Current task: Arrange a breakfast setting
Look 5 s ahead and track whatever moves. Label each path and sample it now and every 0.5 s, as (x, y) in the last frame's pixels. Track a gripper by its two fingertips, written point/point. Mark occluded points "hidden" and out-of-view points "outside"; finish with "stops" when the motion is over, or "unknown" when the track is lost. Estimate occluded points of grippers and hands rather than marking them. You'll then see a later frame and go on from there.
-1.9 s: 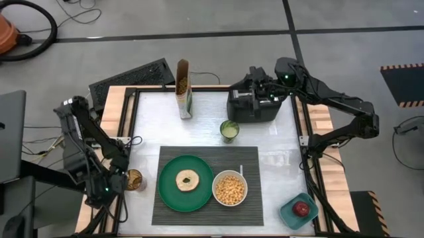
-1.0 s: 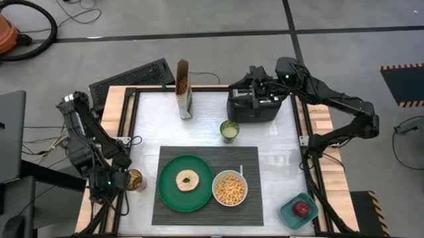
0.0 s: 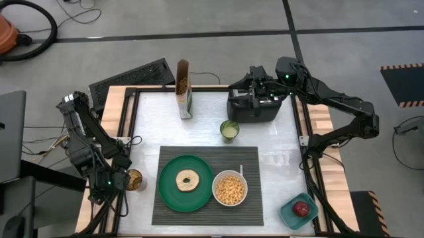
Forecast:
iridescent metal spoon: hidden hidden (132, 177) (144, 166) (165, 148) (187, 146) (208, 148) (230, 149) (235, 150) stops
robot's left gripper: (120, 188)/(119, 189) (121, 188)/(121, 188) (123, 185)/(123, 185) (119, 177)/(119, 177) (140, 156)/(140, 156) (177, 141)/(177, 141) (201, 141)/(201, 141) (212, 136)/(212, 136) (218, 136)/(218, 136) stops
robot's right gripper: (229, 99)/(229, 87) (229, 99)/(229, 87) (229, 100)/(229, 87) (230, 101)/(229, 89) (231, 104)/(229, 95) (222, 120)/(218, 116) (227, 135)/(219, 130) (229, 139)/(223, 134) (226, 139)/(221, 131) (224, 138)/(221, 132) (223, 136)/(221, 133)

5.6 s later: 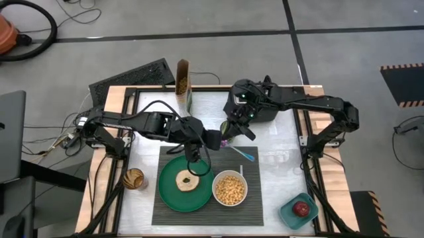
iridescent metal spoon: (238, 151) (236, 135) (244, 135) (252, 149) (253, 165) (253, 179) (251, 181) stops
robot's left gripper: (220, 139)/(219, 139) (217, 140)/(212, 142) (182, 105)/(184, 112) (151, 84)/(155, 90) (155, 84)/(159, 91) (153, 82)/(157, 88) stops
robot's right gripper: (223, 139)/(222, 139) (224, 128)/(223, 128) (244, 116)/(244, 116) (253, 140)/(253, 140) (258, 157)/(259, 157) (254, 166)/(254, 166) (251, 169)/(252, 169) (253, 169)/(253, 169) (254, 168)/(254, 168) (252, 171)/(252, 170) (251, 172)/(253, 172)

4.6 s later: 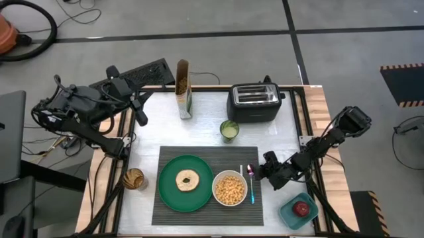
robot's right gripper: (252, 171)/(252, 171) (251, 172)/(253, 172) (251, 171)/(255, 171) (254, 173)/(257, 171) (278, 188)/(281, 186) (293, 198)/(295, 194) (295, 211)/(305, 198) (296, 217)/(307, 204) (294, 214)/(306, 202) (292, 219)/(304, 206) (302, 224)/(306, 206)

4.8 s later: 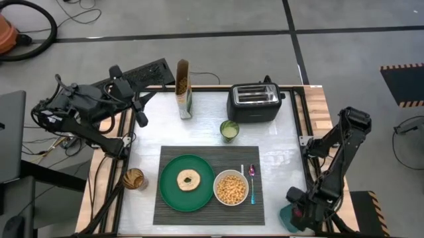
red apple: (301, 209) (299, 213) hidden hidden (281, 171) (267, 125) (253, 108) (237, 84) (230, 79) (226, 72) (227, 69)
robot's left gripper: (155, 82)/(158, 89) (155, 80)/(159, 86) (155, 80)/(159, 86) (155, 80)/(159, 87) (166, 80)/(169, 86) (213, 97)/(213, 105) (205, 77)/(207, 85) (192, 79)/(192, 91) (210, 78)/(211, 97) (211, 75)/(212, 94) (210, 62)/(216, 80)
robot's right gripper: (296, 222)/(306, 208) (303, 226)/(305, 207) (303, 228)/(306, 210) (298, 228)/(302, 213) (270, 171)/(277, 164) (267, 118)/(270, 120) (241, 106)/(241, 110) (244, 79)/(231, 77) (235, 74)/(221, 72) (232, 69)/(219, 67) (231, 68)/(218, 67)

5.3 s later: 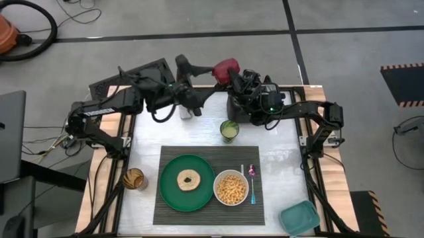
red apple: (226, 71) (225, 73) (219, 77) (218, 78) (217, 78) (217, 78) (212, 73) (200, 65) (180, 70) (183, 93) (192, 121)
robot's left gripper: (213, 69)/(217, 86) (216, 71)/(219, 88) (217, 77)/(217, 92) (214, 74)/(216, 90) (213, 74)/(214, 90) (212, 75)/(214, 87) (207, 68)/(210, 81) (195, 58)/(200, 71) (166, 59)/(174, 72) (180, 87)/(184, 100) (192, 115)/(193, 126)
robot's right gripper: (232, 67)/(218, 66) (229, 69)/(216, 68) (223, 74)/(211, 73) (222, 76)/(210, 75) (222, 77)/(210, 76) (222, 77)/(210, 76) (220, 79)/(207, 78) (215, 88)/(202, 86) (228, 87)/(210, 88) (278, 67)/(265, 59) (276, 96)/(279, 92)

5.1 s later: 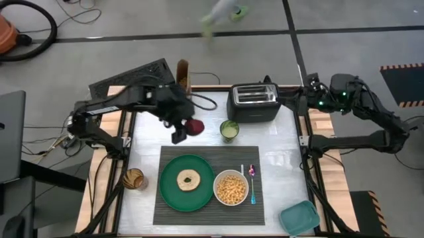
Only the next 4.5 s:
red apple: (193, 127) (202, 141) (210, 145) (214, 145) (215, 147) (216, 149) (217, 151) (217, 153) stops
robot's left gripper: (192, 121)/(194, 132) (203, 137)/(205, 146) (209, 142)/(213, 149) (210, 141)/(215, 148) (210, 149)/(217, 155) (213, 150)/(221, 155) stops
robot's right gripper: (276, 98)/(279, 93) (275, 101)/(280, 97) (275, 103)/(280, 98) (275, 105)/(281, 99) (275, 105)/(281, 100) (275, 109)/(280, 102) stops

